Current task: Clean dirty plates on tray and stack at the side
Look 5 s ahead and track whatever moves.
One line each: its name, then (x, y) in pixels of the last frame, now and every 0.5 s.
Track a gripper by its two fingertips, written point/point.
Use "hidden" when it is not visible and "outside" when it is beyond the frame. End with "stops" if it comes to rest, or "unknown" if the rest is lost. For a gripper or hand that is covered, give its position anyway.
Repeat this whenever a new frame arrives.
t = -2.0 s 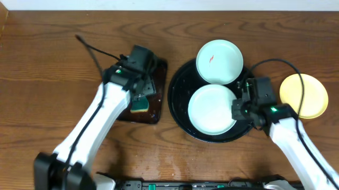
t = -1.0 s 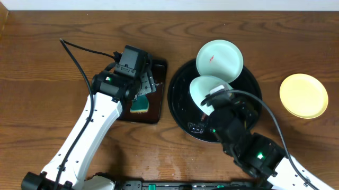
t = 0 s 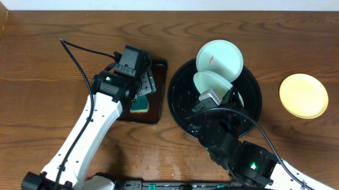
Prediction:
pale green plate: (219, 92) (219, 92) (219, 92) (215, 93) (216, 93) (253, 83) (309, 89) (304, 95) stops
pale green plate: (219, 62) (219, 62) (219, 62) (219, 62) (219, 62) (219, 62) (219, 62) (219, 62) (220, 62) (228, 64) (238, 67)
robot's right gripper: (233, 89)/(233, 89) (233, 89)/(233, 89) (233, 89)/(233, 89) (230, 90)/(230, 90) (234, 91)/(234, 91) (286, 88)/(286, 88) (330, 112)/(330, 112) (299, 71)/(309, 79) (231, 65)/(243, 63) (233, 68)/(238, 69) (235, 72)/(244, 73)

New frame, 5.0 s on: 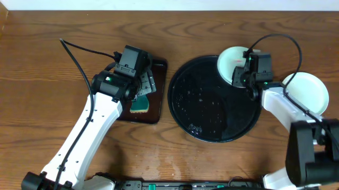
pale green plate: (239, 67) (244, 68) (244, 68) (242, 69) (243, 85) (243, 84) (243, 80) (239, 80) (226, 89) (218, 95) (216, 99)
robot's right gripper: (235, 71)/(244, 72) (238, 84)/(244, 85) (214, 103)/(218, 102) (225, 87)/(233, 86) (224, 88)/(224, 88) (211, 99)/(214, 97) (241, 99)/(252, 105) (241, 100)/(246, 104) (246, 97)/(246, 97) (240, 96)/(242, 96) (231, 100)/(240, 99)

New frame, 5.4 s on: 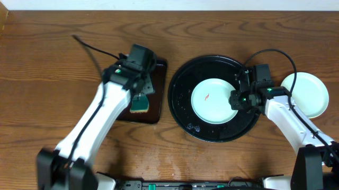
green and yellow sponge: (140, 98) (141, 98) (143, 99) (143, 98) (142, 98) (142, 99) (141, 104) (174, 94) (206, 95) (207, 99) (201, 97)
robot's left gripper: (129, 90)/(145, 87) (136, 105)/(145, 103) (141, 103)/(148, 102) (130, 92)/(143, 90) (134, 96)/(144, 94) (136, 100)/(146, 98) (139, 104)/(140, 104) (164, 83)/(165, 83) (207, 98)/(208, 98) (207, 102)/(208, 102) (192, 97)/(194, 98)

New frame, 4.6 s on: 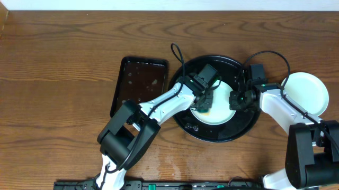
green and yellow sponge: (206, 99) (200, 97) (212, 101) (198, 98) (209, 99) (212, 101) (194, 98) (165, 83) (144, 97) stops
robot's left gripper: (200, 101)/(201, 101) (198, 97)/(199, 97) (217, 106)/(219, 106) (187, 98)/(188, 98) (209, 97)/(211, 97) (210, 103)/(211, 103) (185, 99)/(186, 99) (159, 80)/(160, 80) (138, 93)/(147, 92) (126, 83)/(149, 81) (125, 83)/(148, 80)
robot's right gripper: (235, 104)/(235, 104) (234, 104)/(234, 104) (234, 104)/(234, 104) (232, 105)/(232, 105) (232, 105)/(232, 105) (232, 105)/(232, 105) (231, 105)/(231, 105) (231, 105)/(231, 105) (230, 105)/(230, 105) (233, 104)/(233, 104) (246, 88)/(246, 88)

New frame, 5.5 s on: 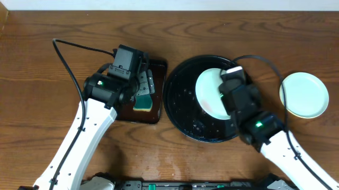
pale green plate: (219, 94) (218, 90) (219, 87) (221, 87) (221, 87) (221, 81) (223, 82) (280, 79) (307, 95) stops
robot's right gripper: (241, 87)/(241, 87) (233, 87)/(233, 87) (235, 84)/(235, 84) (235, 84)/(235, 84) (235, 84)/(235, 84) (239, 79)/(239, 79) (243, 82)/(243, 82) (307, 91)/(307, 91) (327, 103)/(331, 110) (282, 72)/(296, 78) (232, 96)/(248, 95)

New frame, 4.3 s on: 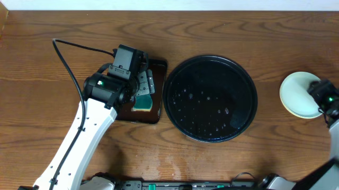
robot's left gripper: (124, 83)/(148, 80) (124, 83)/(148, 80) (124, 83)/(148, 80) (124, 83)/(148, 80) (124, 83)/(148, 80) (124, 83)/(148, 80) (124, 83)/(148, 80) (124, 83)/(148, 80) (124, 83)/(148, 80) (97, 71)/(123, 66) (86, 103)/(109, 99)
robot's right gripper: (312, 80)/(322, 92) (239, 91)/(254, 91) (230, 96)/(254, 94) (230, 97)/(255, 95) (230, 97)/(255, 95) (230, 109)/(257, 100) (233, 116)/(260, 107) (235, 113)/(262, 106) stops

